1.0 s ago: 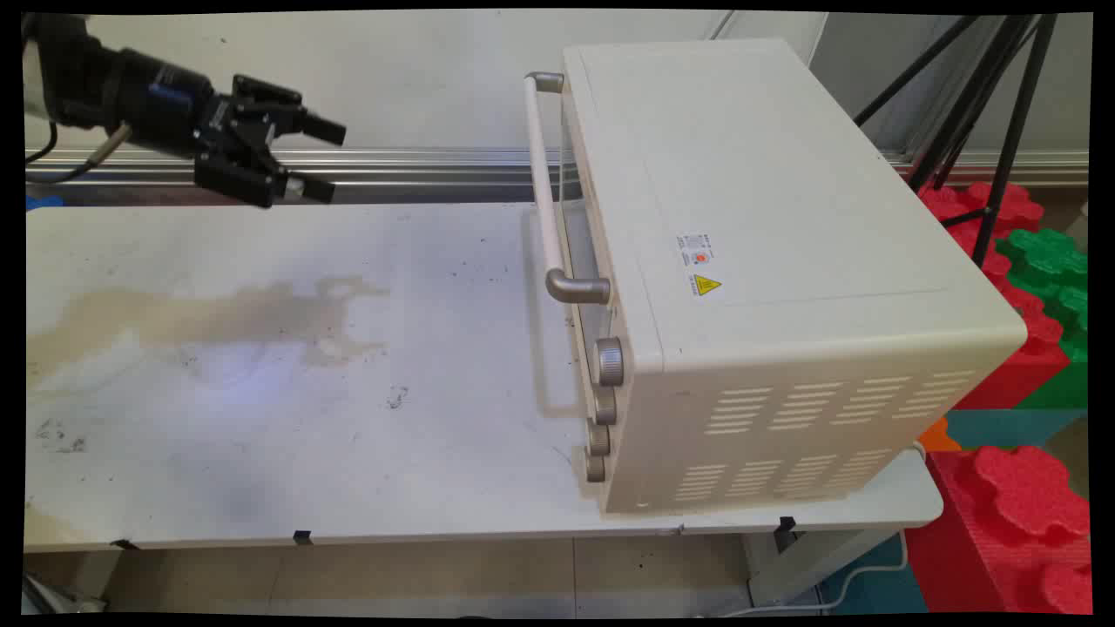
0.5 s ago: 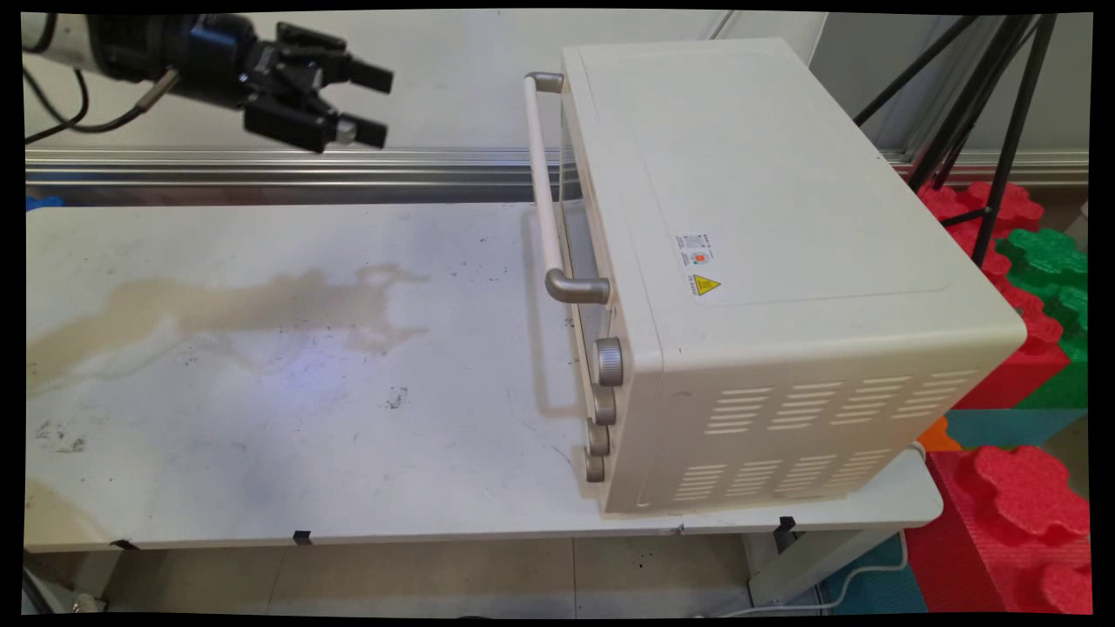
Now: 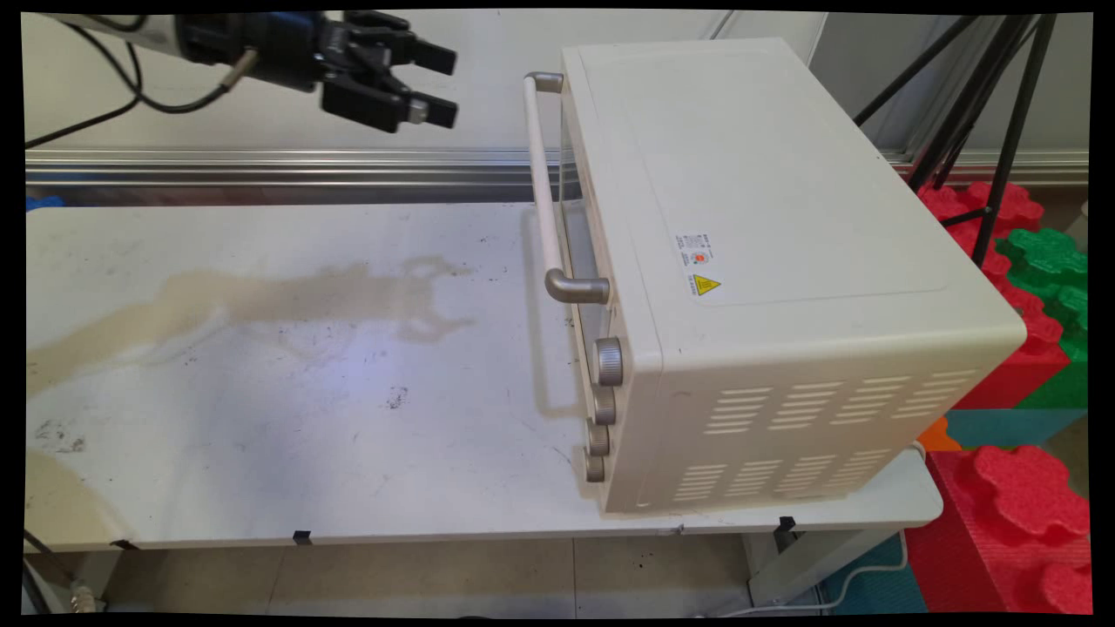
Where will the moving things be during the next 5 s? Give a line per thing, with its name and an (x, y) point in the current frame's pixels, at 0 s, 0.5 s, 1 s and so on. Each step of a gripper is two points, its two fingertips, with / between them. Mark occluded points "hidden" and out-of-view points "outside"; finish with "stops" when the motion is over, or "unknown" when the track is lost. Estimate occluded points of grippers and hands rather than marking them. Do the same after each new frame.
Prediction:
glass oven door with handle: (575, 249) (575, 249) (575, 249) (575, 249) (575, 249) (573, 249) (565, 250) (548, 254) (527, 262) (504, 272) (487, 284)
black robot gripper: (455, 117)/(455, 63) (502, 130)/(497, 77) (537, 134)/(534, 103) (555, 147)/(554, 132) (564, 167)/(568, 157) (566, 180)/(571, 169) (555, 190)/(560, 180) (531, 206)/(535, 195) (488, 226)/(491, 214) (446, 245)/(449, 233) (417, 264)/(421, 252)

